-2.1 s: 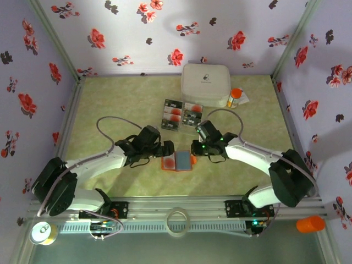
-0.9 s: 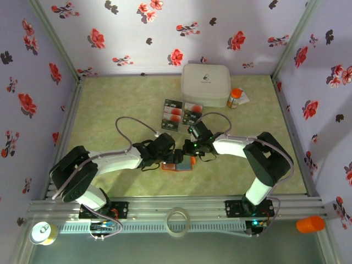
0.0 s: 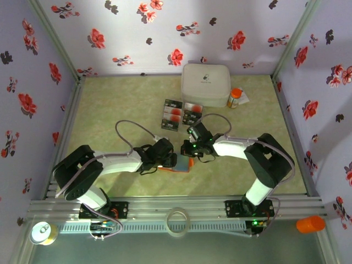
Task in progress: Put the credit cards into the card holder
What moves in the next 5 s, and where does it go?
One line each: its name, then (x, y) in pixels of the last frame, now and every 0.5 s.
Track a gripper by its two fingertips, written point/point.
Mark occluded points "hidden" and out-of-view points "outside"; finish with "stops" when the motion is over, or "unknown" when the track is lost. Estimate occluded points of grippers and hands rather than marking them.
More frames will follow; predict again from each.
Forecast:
robot's left gripper: (162, 158)/(174, 159) (162, 158)/(172, 159) (162, 158)/(173, 158) (159, 156)/(176, 156) (141, 152)/(158, 149) (136, 152)/(153, 148) (137, 154)/(154, 150) (138, 157)/(155, 154) (142, 163)/(157, 161) stops
robot's right gripper: (182, 152)/(183, 152) (181, 151)/(186, 153) (178, 152)/(183, 154) (172, 149)/(178, 151) (161, 146)/(167, 149) (157, 154)/(163, 157) (161, 155)/(162, 155) (162, 156)/(163, 156) (162, 156)/(163, 156) (163, 154)/(163, 154) (171, 128)/(176, 129)

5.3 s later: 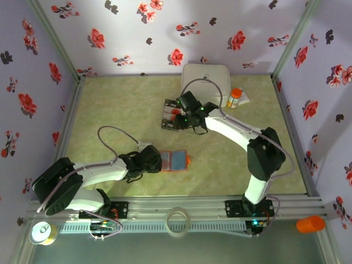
black VIP credit card: hidden hidden (191, 121) (192, 121) (192, 125) (186, 135) (180, 144) (177, 151) (174, 154) stops
clear acrylic stand with cards: (182, 117) (182, 117) (182, 116) (185, 114) (190, 111) stops
robot's right gripper: (179, 124)/(186, 122) (188, 122)/(194, 119) (190, 120)/(194, 116) (192, 118)/(193, 117) (193, 118)/(193, 118) (188, 113)/(189, 112) (184, 143)/(184, 143) (180, 152)/(181, 152) (178, 155)/(178, 155) (178, 157)/(179, 157) (178, 158)/(178, 158)

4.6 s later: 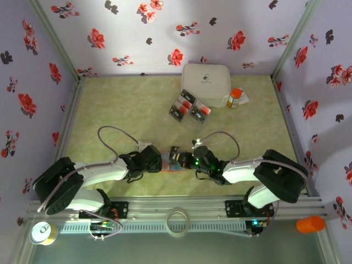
black VIP credit card: (174, 156) (173, 157) (173, 158) (172, 160) (172, 161) (171, 162) (171, 162) (170, 162) (167, 161) stops
robot's left gripper: (142, 162)/(158, 163) (142, 162)/(158, 163) (142, 162)/(158, 162) (142, 162)/(158, 163) (142, 162)/(158, 163) (142, 162)/(158, 163) (142, 162)/(158, 163) (142, 162)/(158, 163) (142, 162)/(158, 163) (141, 160)/(157, 160) (132, 160)/(148, 158)
robot's right gripper: (178, 157)/(178, 157) (177, 158)/(178, 158) (178, 159)/(178, 159) (179, 162)/(179, 162) (178, 162)/(178, 162) (177, 163)/(177, 163) (177, 164)/(177, 164) (176, 164)/(176, 164) (171, 162)/(171, 162) (171, 159)/(175, 160) (171, 156)/(173, 156)

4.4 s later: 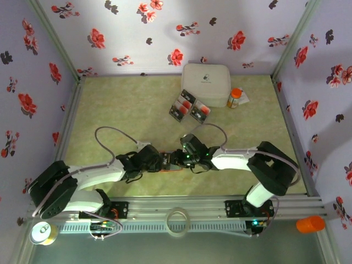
black VIP credit card: (165, 161) (165, 161) (164, 161) (161, 162) (158, 162) stops
robot's left gripper: (142, 162)/(158, 162) (133, 159)/(149, 156) (132, 162)/(148, 160) (131, 161)/(147, 160) (131, 161)/(147, 160) (132, 161)/(147, 160) (132, 161)/(147, 160) (132, 160)/(147, 158) (131, 152)/(147, 149) (143, 154)/(160, 154) (149, 157)/(165, 157)
robot's right gripper: (171, 160)/(175, 161) (171, 155)/(173, 155) (168, 157)/(170, 157) (162, 158)/(163, 158) (162, 155)/(163, 155) (165, 162)/(165, 162) (162, 163)/(163, 163) (164, 158)/(165, 158) (174, 147)/(175, 147) (177, 152)/(177, 152) (175, 154)/(176, 154)

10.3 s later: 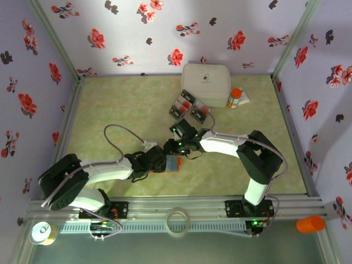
robot's left gripper: (149, 161)/(162, 162) (149, 161)/(162, 162) (148, 161)/(163, 162) (140, 155)/(160, 155) (121, 151)/(140, 145) (121, 153)/(140, 147) (126, 154)/(144, 149) (128, 155)/(147, 150) (137, 160)/(156, 158) (141, 162)/(160, 161) (143, 163)/(161, 163)
robot's right gripper: (166, 152)/(171, 152) (166, 154)/(172, 155) (164, 153)/(169, 154) (161, 151)/(166, 152) (147, 154)/(153, 156) (146, 155)/(152, 156) (164, 146)/(171, 147) (172, 155)/(178, 155) (171, 154)/(171, 154) (169, 155)/(169, 155) (167, 155)/(167, 155)

